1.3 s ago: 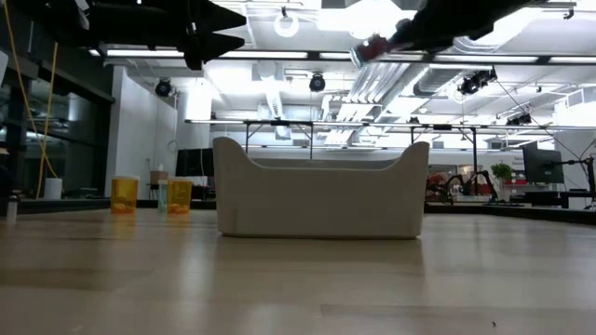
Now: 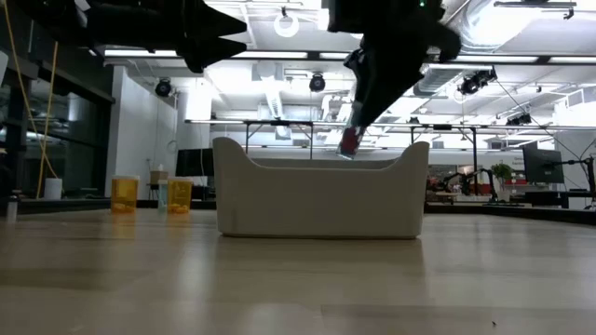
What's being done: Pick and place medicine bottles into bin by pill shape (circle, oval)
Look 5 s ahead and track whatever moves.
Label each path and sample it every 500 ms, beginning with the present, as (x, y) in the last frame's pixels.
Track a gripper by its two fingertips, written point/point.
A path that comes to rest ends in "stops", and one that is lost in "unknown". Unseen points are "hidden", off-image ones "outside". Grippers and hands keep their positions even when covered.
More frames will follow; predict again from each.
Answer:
robot's left gripper: (247, 48)/(247, 29) (247, 50)/(247, 31) (246, 53)/(247, 34) (246, 54)/(247, 35) (246, 54)/(247, 35) (246, 54)/(247, 35) (245, 63)/(247, 47) (245, 63)/(247, 46) (245, 62)/(247, 46) (245, 63)/(247, 46) (231, 86)/(243, 75)
robot's right gripper: (359, 126)/(354, 125) (342, 126)/(342, 125) (350, 159)/(351, 158) (355, 165)/(356, 165) (361, 167)/(361, 166) (357, 165)/(358, 164) (359, 115)/(359, 120) (364, 74)/(364, 83) stops

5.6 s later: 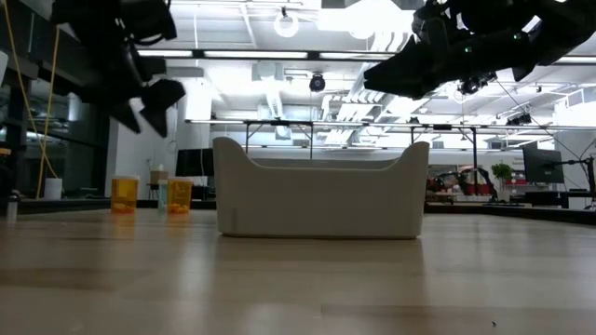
amber pill bottle: (124, 195) (124, 195) (124, 195) (124, 195) (124, 195) (125, 195) (127, 194) (146, 187) (190, 171) (234, 156) (260, 147)
robot's left gripper: (140, 132)/(164, 136) (127, 146)/(152, 152) (128, 155)/(152, 160) (119, 162)/(146, 168) (116, 173)/(142, 182) (118, 180)/(143, 189) (121, 183)/(139, 189) (129, 170)/(145, 176) (168, 121)/(182, 119) (252, 122)/(264, 120) (253, 144)/(265, 146)

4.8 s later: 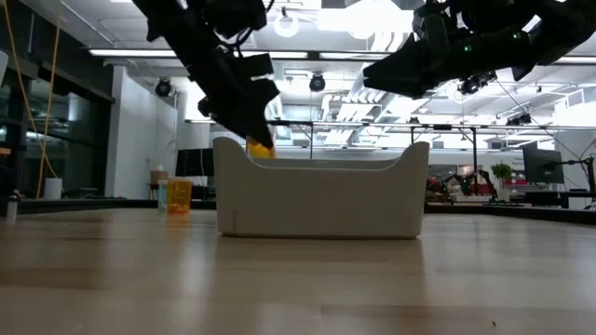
robot's left gripper: (258, 143)/(269, 145) (254, 143)/(266, 146) (253, 143)/(267, 147) (250, 108)/(266, 112) (233, 64)/(239, 53) (225, 70)/(234, 60) (226, 69)/(234, 60) (225, 77)/(232, 69) (195, 106)/(217, 103) (179, 164)/(207, 161) (177, 180)/(206, 179)

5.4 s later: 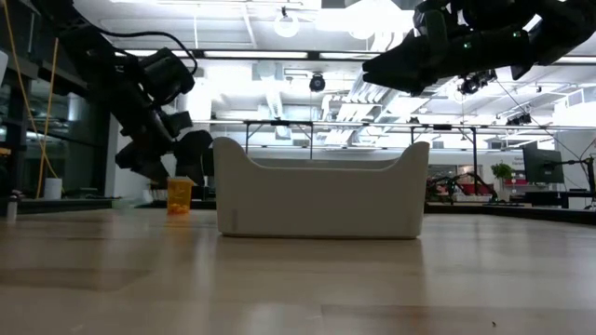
amber pill bottle: (179, 195) (179, 195) (193, 165) (217, 115) (239, 82) (254, 112) (269, 143) hidden hidden hidden hidden
clear bottle with teal label: (132, 200) (118, 203) (113, 205) stops
robot's left gripper: (174, 187)/(202, 186) (174, 187)/(202, 186) (182, 184)/(198, 184) (220, 134)/(232, 128) (240, 64)/(245, 53) (242, 60)/(246, 48) (280, 112)/(290, 109) (280, 160)/(292, 160) (279, 160)/(295, 160) (279, 72)/(292, 58) (247, 38)/(249, 17)
robot's right gripper: (362, 67)/(363, 77) (362, 67)/(363, 77) (362, 67)/(363, 77) (362, 67)/(363, 77) (365, 56)/(362, 68) stops

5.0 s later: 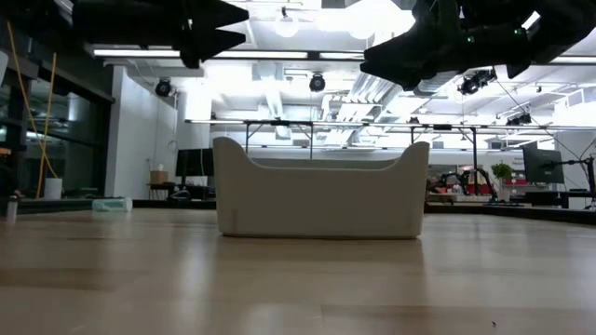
robot's left gripper: (247, 38)/(249, 17) (244, 50)/(250, 34) (249, 55)/(251, 38) (247, 52)/(248, 34) (242, 54)/(245, 38) (242, 54)/(245, 38) (241, 55)/(244, 40) (242, 54)/(244, 41) (240, 54)/(245, 44) stops
robot's right gripper: (364, 54)/(360, 66) (362, 44)/(360, 56) (361, 44)/(360, 58) (362, 44)/(360, 58) (362, 46)/(360, 59) (362, 39)/(360, 54) (418, 50)/(417, 68) outside outside outside outside

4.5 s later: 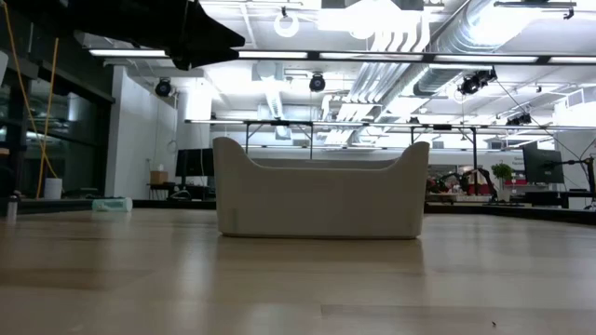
clear bottle with teal label: hidden hidden hidden hidden hidden hidden hidden (440, 72) (398, 57) (368, 45) (361, 35)
robot's left gripper: (240, 56)/(245, 43) (239, 59)/(244, 47) (239, 59)/(244, 46) (239, 59)/(244, 46) (239, 59)/(244, 46) (239, 59)/(244, 46) (239, 59)/(244, 47) (237, 70)/(241, 59) (230, 75)/(231, 63) (229, 28)/(227, 5) (231, 21)/outside
robot's right gripper: outside outside outside outside outside outside outside (481, 36)/(473, 45) (416, 50)/(413, 60) (386, 29)/(381, 38) (382, 21)/(378, 31)

